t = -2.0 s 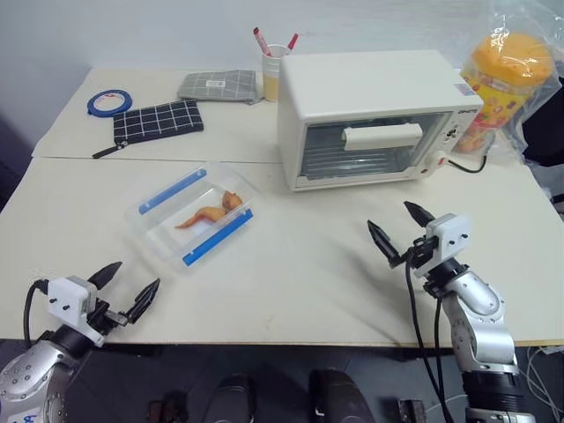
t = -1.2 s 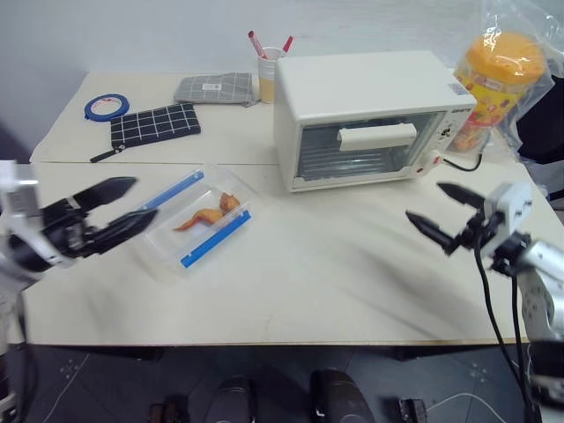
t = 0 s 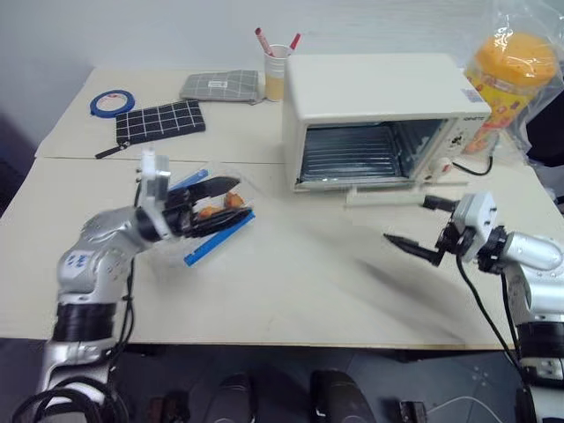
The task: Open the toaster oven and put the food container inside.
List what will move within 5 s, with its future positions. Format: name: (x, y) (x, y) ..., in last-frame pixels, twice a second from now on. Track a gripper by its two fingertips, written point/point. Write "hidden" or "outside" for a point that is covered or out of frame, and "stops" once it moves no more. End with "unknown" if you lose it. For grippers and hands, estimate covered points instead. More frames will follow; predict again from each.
clear food container with blue clips and chicken: (195, 217) (195, 217) (195, 217) (195, 217) (195, 217) (195, 217) (195, 217) (195, 217) (195, 217) (182, 247) (280, 252)
glass oven door with white handle: (377, 187) (375, 189) (380, 211) (374, 220) stops
white toaster oven: (380, 122) (381, 122) (392, 124) stops
left gripper: (240, 181)/(252, 209) (308, 166)/(309, 170) (330, 203)/(331, 207) (339, 231)/(340, 235) (246, 176)/(259, 207) (53, 223)/(88, 240) (81, 231)/(111, 238) (158, 225)/(159, 231) (163, 229)/(163, 234) (139, 222)/(135, 236) (245, 207)/(242, 212)
right gripper: (418, 200)/(383, 234) (414, 203)/(378, 236) (435, 234)/(405, 267) (468, 249)/(433, 280) (422, 229)/(395, 266) (359, 234)/(342, 280) (348, 234)/(334, 282) (349, 238)/(336, 285) (356, 237)/(339, 282) (360, 236)/(342, 281) (404, 238)/(380, 278)

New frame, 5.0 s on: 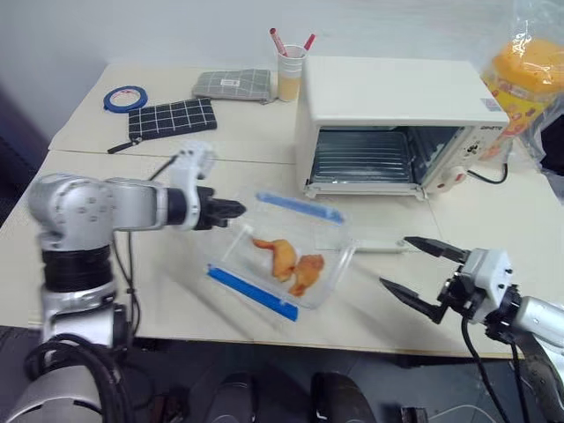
clear food container with blue clips and chicken: (280, 252) (338, 226) (362, 219) (359, 224) (352, 223) (361, 209) (372, 179) (379, 156) (376, 156) (370, 156) (370, 155)
left gripper: (245, 207)/(242, 212) (293, 189)/(292, 202) (320, 178)/(317, 185) (337, 164)/(335, 171) (268, 193)/(272, 208) (308, 228)/(309, 234) (338, 207)/(339, 211) (358, 181)/(358, 184) (315, 198)/(315, 201) (251, 218)/(254, 231) (234, 204)/(246, 239)
right gripper: (404, 238)/(380, 278) (421, 254)/(391, 291) (411, 263)/(379, 300) (399, 302)/(375, 338) (369, 320)/(364, 331) (378, 263)/(376, 267) (402, 218)/(400, 221) (417, 173)/(416, 176) (433, 207)/(432, 211) (451, 239)/(450, 242) (425, 221)/(424, 225)

